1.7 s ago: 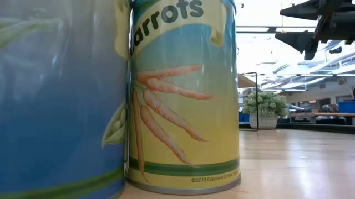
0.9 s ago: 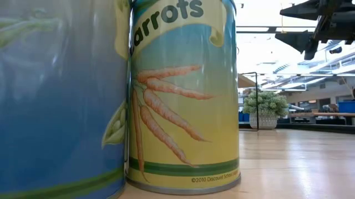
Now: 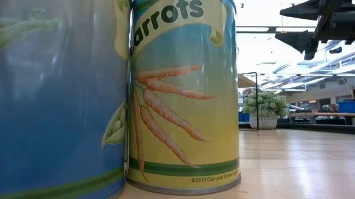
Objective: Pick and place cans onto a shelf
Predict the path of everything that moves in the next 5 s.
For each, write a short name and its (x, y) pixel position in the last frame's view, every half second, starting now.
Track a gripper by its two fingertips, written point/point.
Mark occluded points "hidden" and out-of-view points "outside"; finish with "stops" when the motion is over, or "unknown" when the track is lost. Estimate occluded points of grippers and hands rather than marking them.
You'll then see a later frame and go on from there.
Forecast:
robot's left gripper: (94, 52)/(93, 50) (94, 32)/(92, 27) (89, 13)/(86, 6) (85, 7)/outside (83, 3)/outside (85, 7)/outside outside outside outside outside outside
robot's right gripper: (279, 14)/(274, 37) (278, 14)/(274, 37) (281, 15)/(282, 40) (287, 11)/(284, 37) (290, 5)/(283, 33) outside/(275, 20) outside/(259, 4) outside outside outside outside

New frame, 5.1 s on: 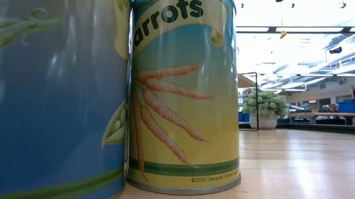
robot's left gripper: outside outside outside outside outside outside outside outside (27, 63)/(36, 58) (85, 62)/(94, 55) (139, 58)/(149, 50)
robot's right gripper: outside outside outside outside outside outside outside outside outside outside/(239, 8) outside/(239, 15)

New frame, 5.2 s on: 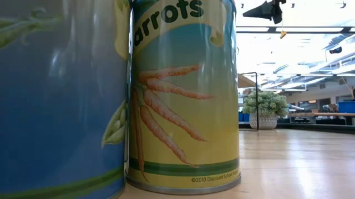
robot's left gripper: (154, 57)/(164, 48) (176, 59)/(185, 50) (185, 55)/(190, 48) (193, 48)/(199, 41) (166, 35)/(169, 25) (172, 54)/(177, 49) (182, 61)/(189, 59) (188, 62)/(195, 63) (189, 61)/(196, 61) (171, 20)/(175, 10) outside
robot's right gripper: outside/(242, 15) outside/(250, 12) outside/(250, 12) outside/(249, 12) outside/(250, 13) outside/(249, 11) outside/(248, 12) outside/(247, 8) outside/(247, 8) outside/(247, 9) outside/(237, 6)

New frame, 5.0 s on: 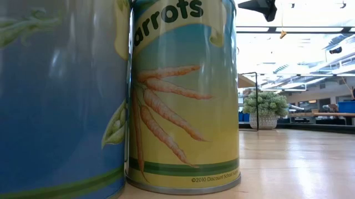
robot's right gripper: outside/(237, 6) outside/(225, 8) outside/(217, 5) outside stops

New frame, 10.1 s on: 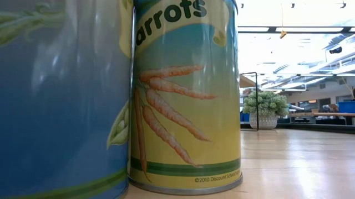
robot's left gripper: outside outside (168, 1)/outside (177, 11)/outside (179, 5)/outside (180, 3)/outside (183, 2)/outside (178, 4)/outside (183, 15)/outside (198, 29)/(204, 11) (198, 30)/(204, 11)
robot's right gripper: outside outside outside/(203, 3) outside/(192, 18) outside/(172, 20) outside/(170, 17) (174, 0)/(182, 19) (204, 9)/(211, 24) (217, 42)/(229, 50) (222, 63)/(235, 68) (220, 67)/(232, 73)

